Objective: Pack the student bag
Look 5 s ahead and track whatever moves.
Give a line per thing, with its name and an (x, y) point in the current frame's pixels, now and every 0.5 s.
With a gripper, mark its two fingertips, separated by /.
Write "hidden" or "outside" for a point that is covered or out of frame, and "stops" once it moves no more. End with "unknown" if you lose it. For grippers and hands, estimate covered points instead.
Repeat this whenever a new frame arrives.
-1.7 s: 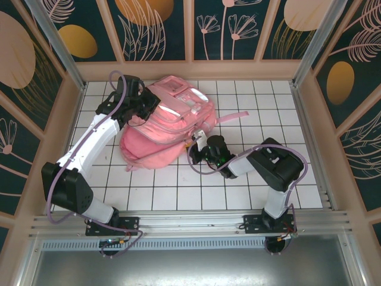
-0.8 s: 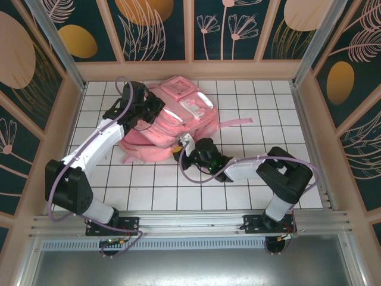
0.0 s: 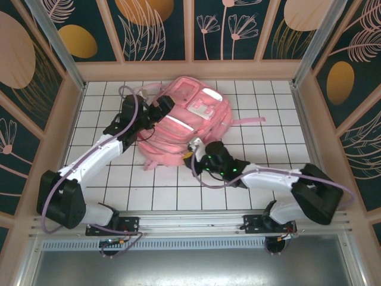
pink backpack: (184, 122) (189, 121) (194, 120) (197, 120) (198, 121) (197, 123) (191, 123) (185, 122) stops
robot's left gripper: (160, 115)/(172, 102) (159, 122)/(175, 112) (155, 155)/(164, 146) (166, 148)/(171, 142) (170, 144)/(171, 144) (156, 138)/(160, 132) (156, 141)/(161, 138) (150, 160)/(156, 157) (159, 164)/(168, 162) (160, 164)/(160, 163) (156, 154)/(157, 154)
robot's right gripper: (184, 158)/(184, 158) (214, 149)/(214, 149) (221, 149)/(221, 149) (221, 150)/(221, 150) (211, 157)/(211, 157) (204, 163)/(204, 163) (169, 168)/(172, 166) (176, 158)/(183, 151) (189, 151)/(196, 148) (191, 153)/(197, 151) (194, 149)/(199, 147)

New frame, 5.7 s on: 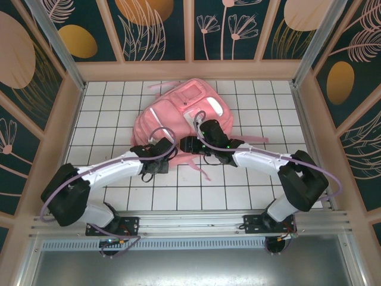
robot's left gripper: (154, 165)/(163, 166) (157, 161)/(158, 161) (156, 150)/(157, 150) (157, 152)/(157, 152) (158, 152)/(158, 152) (157, 152)/(158, 152) (158, 151)/(158, 151) (154, 149)/(155, 149) (167, 154)/(179, 153) (172, 157)/(183, 155) (159, 160)/(170, 158)
robot's right gripper: (181, 145)/(188, 145) (181, 151)/(188, 151) (185, 154)/(192, 155) (184, 146)/(192, 148) (173, 148)/(179, 155) (172, 147)/(175, 154) (175, 147)/(175, 147) (185, 143)/(186, 143) (186, 143)/(186, 143) (185, 141)/(185, 142) (186, 138)/(186, 138)

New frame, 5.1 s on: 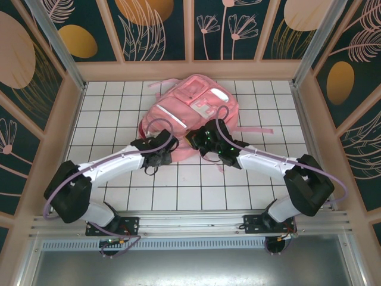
pink backpack: (189, 117) (189, 117) (188, 116) (189, 116) (190, 115) (191, 114) (192, 114) (195, 115) (196, 116) (196, 116) (201, 115)
robot's left gripper: (156, 158)/(166, 157) (162, 149)/(176, 144) (163, 154)/(176, 147) (162, 148)/(172, 147) (165, 144)/(166, 144) (166, 143)/(166, 143) (172, 147)/(173, 147) (177, 155)/(178, 155) (176, 156)/(176, 156) (178, 157)/(178, 157) (194, 155)/(195, 155)
robot's right gripper: (187, 137)/(187, 137) (186, 135)/(186, 135) (185, 132)/(185, 132) (184, 131)/(184, 131) (183, 129)/(183, 129) (189, 128)/(189, 128) (197, 133)/(198, 133) (200, 135)/(200, 135) (200, 137)/(200, 137) (201, 138)/(203, 139) (222, 143)/(227, 150)

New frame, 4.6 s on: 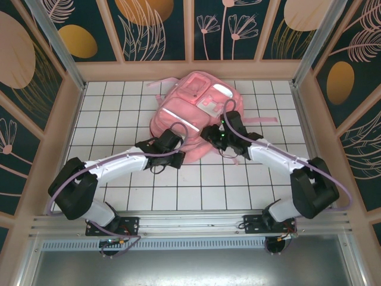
pink backpack: (196, 116) (202, 115) (204, 115) (205, 116) (207, 116) (209, 116) (207, 114) (202, 112) stops
robot's left gripper: (180, 159)/(181, 159) (199, 151)/(199, 152) (209, 153)/(209, 153) (207, 153)/(207, 153) (198, 153)/(199, 153) (191, 157)/(191, 158) (196, 155)/(196, 156) (207, 152)/(207, 152) (216, 149)/(216, 149) stops
robot's right gripper: (202, 135)/(207, 139) (220, 148)/(225, 155) (215, 143)/(217, 151) (212, 145)/(212, 145) (221, 146)/(222, 146) (236, 146)/(236, 147) (233, 135)/(233, 135) (243, 115)/(248, 121) (223, 133)/(227, 140) (220, 136)/(224, 144) (220, 144)/(223, 152)

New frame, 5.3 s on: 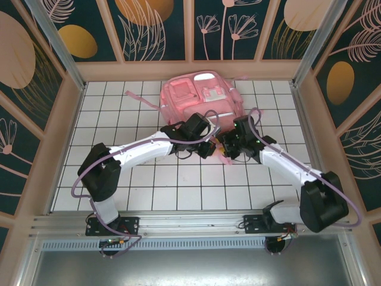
pink backpack: (202, 111) (205, 111) (207, 110) (209, 110) (209, 112) (207, 114) (195, 133) (192, 136) stops
robot's left gripper: (213, 150)/(214, 150) (211, 149)/(211, 149) (201, 145)/(201, 145) (187, 140)/(188, 140) (179, 135)/(181, 135) (166, 122)/(178, 121) (149, 110)/(164, 109) (143, 103)/(164, 100) (104, 117)/(125, 112) (98, 139)/(119, 133) (100, 133)/(121, 128)
robot's right gripper: (217, 141)/(220, 149) (222, 143)/(222, 143) (231, 139)/(231, 140) (238, 136)/(238, 136) (237, 138)/(237, 138) (226, 146)/(226, 146) (186, 174)/(191, 173) (184, 144)/(204, 138) (254, 101)/(277, 104) (263, 139)/(283, 144) (258, 127)/(278, 130)

